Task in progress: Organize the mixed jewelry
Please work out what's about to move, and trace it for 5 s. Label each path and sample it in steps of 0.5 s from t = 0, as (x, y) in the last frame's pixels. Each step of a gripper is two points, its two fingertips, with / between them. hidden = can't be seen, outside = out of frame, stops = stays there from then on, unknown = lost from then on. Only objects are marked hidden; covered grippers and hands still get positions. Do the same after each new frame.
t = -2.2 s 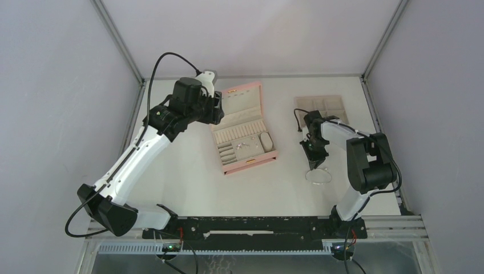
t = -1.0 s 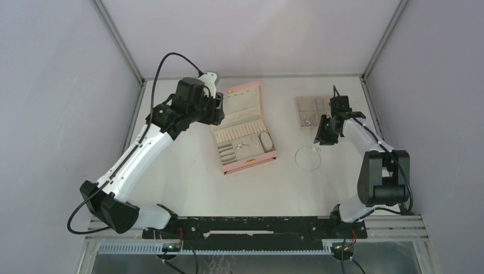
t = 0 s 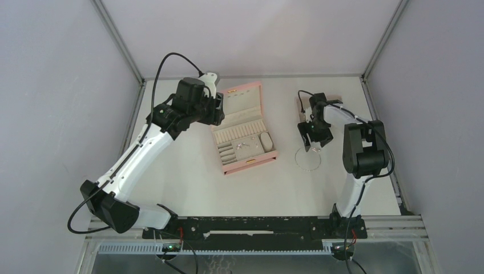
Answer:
thin silver hoop necklace: (308, 158) (306, 158) (301, 156) (300, 156) (300, 156) (298, 155) (300, 156) (300, 156) (300, 156) (301, 154) (302, 152)
robot's right gripper: (308, 149)/(322, 146) (313, 151)/(318, 150) (311, 156)/(318, 156) (312, 156)/(323, 154) (310, 153)/(315, 152) (312, 153)/(313, 153) (307, 155)/(319, 157) (310, 151)/(317, 153) (310, 154)/(313, 155) (312, 155)/(312, 155) (316, 150)/(316, 150)

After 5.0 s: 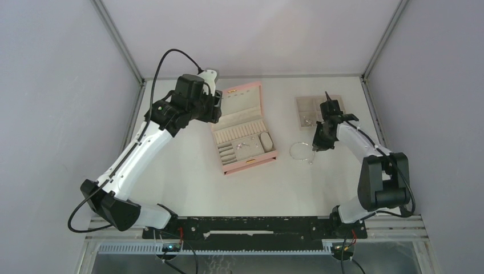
thin silver hoop necklace: (302, 152) (298, 144) (297, 131) (292, 124) (289, 121) (280, 117) (268, 112) (254, 112) (244, 111) (243, 103) (243, 101)
robot's left gripper: (209, 110)/(221, 113) (210, 110)/(221, 113) (226, 108)/(237, 110) (263, 121)/(273, 120) (276, 125)/(284, 123) (283, 123)/(283, 123) (270, 120)/(270, 120) (245, 117)/(245, 117) (236, 116)/(236, 116) (236, 106)/(236, 106) (235, 104)/(235, 104)
robot's right gripper: (316, 150)/(316, 150) (312, 148)/(312, 148) (312, 134)/(312, 134) (303, 128)/(303, 128) (301, 126)/(301, 126) (300, 127)/(300, 127) (304, 121)/(312, 132) (313, 121)/(321, 132) stops

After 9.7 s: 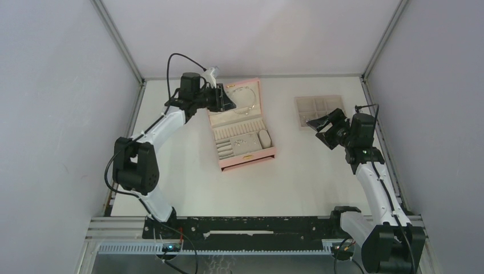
robot's left gripper: (231, 105)/(235, 106) (227, 103)/(232, 104) (225, 104)/(231, 106) (211, 104)/(223, 112) (178, 106)/(203, 109) (170, 112)/(195, 111) (169, 113)/(194, 112) (170, 114)/(194, 113) (170, 114)/(195, 113) stops
robot's right gripper: (309, 122)/(317, 133) (309, 122)/(317, 133) (301, 125)/(312, 133) (305, 139)/(324, 142) (330, 131)/(341, 142) (330, 122)/(336, 132) (329, 116)/(336, 125) (332, 103)/(342, 106) (343, 100)/(352, 101) (340, 106)/(346, 107) (344, 106)/(346, 106)

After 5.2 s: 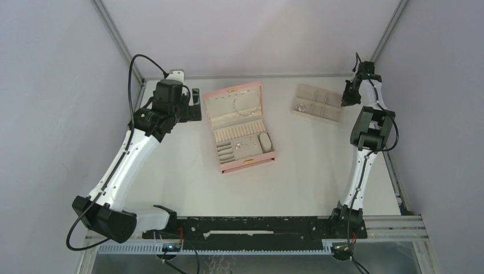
beige compartment tray: (318, 104) (316, 120) (307, 135) (306, 137) (306, 137) (306, 135) (309, 130) (311, 128) (310, 132) (310, 135) (307, 142)
robot's left gripper: (173, 112)/(197, 111) (171, 114)/(195, 114) (162, 119)/(188, 120) (162, 122)/(188, 122) (165, 110)/(190, 107) (170, 111)/(194, 108) (164, 98)/(186, 92) (172, 99)/(189, 89) (180, 99)/(195, 89) (185, 102)/(200, 92) (199, 111)/(213, 102)
robot's right gripper: (344, 106)/(344, 106) (345, 134)/(345, 134) (329, 150)/(329, 150) (333, 139)/(343, 144) (325, 134)/(333, 135) (326, 136)/(329, 136) (331, 138)/(331, 138) (325, 145)/(325, 145) (316, 144)/(332, 153) (323, 149)/(323, 149) (326, 166)/(326, 166)

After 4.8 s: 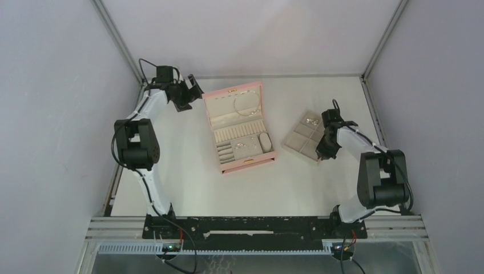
beige compartment tray: (309, 137) (303, 154) (296, 170) (287, 183) (285, 194) (282, 199) (276, 196) (280, 182) (294, 159) (289, 172) (282, 182)
robot's left gripper: (193, 107)/(207, 97) (202, 127)/(216, 118) (199, 133)/(213, 123) (193, 134)/(207, 123) (192, 138)/(206, 127) (190, 148)/(204, 137) (190, 155)/(205, 144) (195, 158)/(210, 148) (196, 161)/(212, 151) (193, 158)/(208, 147) (189, 141)/(202, 128)
robot's right gripper: (322, 158)/(322, 158) (321, 177)/(321, 177) (309, 193)/(309, 193) (304, 203)/(304, 203) (307, 214)/(307, 214) (307, 221)/(307, 221) (296, 213)/(296, 213) (299, 203)/(299, 203) (307, 180)/(307, 180) (304, 198)/(304, 198) (297, 204)/(297, 204)

